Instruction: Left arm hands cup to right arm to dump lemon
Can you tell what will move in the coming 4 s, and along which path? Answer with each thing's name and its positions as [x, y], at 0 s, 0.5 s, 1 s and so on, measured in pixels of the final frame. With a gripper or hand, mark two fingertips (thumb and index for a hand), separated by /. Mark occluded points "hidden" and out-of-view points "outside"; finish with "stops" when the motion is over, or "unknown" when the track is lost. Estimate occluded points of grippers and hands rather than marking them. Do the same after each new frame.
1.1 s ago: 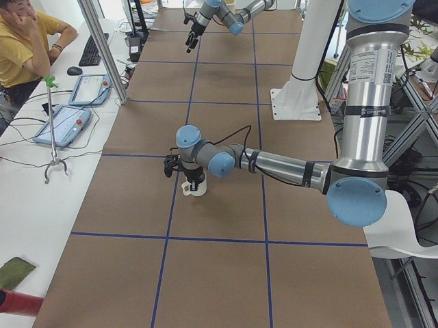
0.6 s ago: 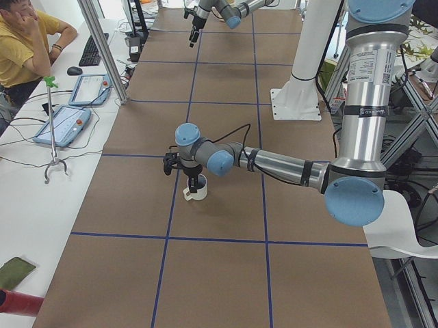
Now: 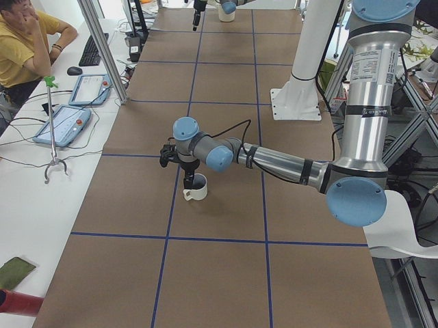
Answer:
hand on the left: [24, 18]/[18, 12] [31, 20]/[29, 11] [40, 28]/[42, 24] [49, 37]/[55, 39] [53, 47]/[60, 53] [50, 61]/[56, 67] [46, 74]/[51, 80] stops
hand on the right: [47, 59]/[47, 66] [47, 59]/[47, 66] outside outside outside outside [47, 57]/[47, 65] [40, 37]/[37, 43] [34, 20]/[29, 25]
robot's left gripper: [190, 188]/[194, 170] [180, 206]/[186, 187] [178, 222]/[184, 200] [177, 221]/[182, 199] [180, 222]/[184, 200] stops
robot's right gripper: [195, 30]/[194, 25] [206, 16]/[205, 10] [216, 8]/[212, 2] [220, 6]/[216, 0] stops

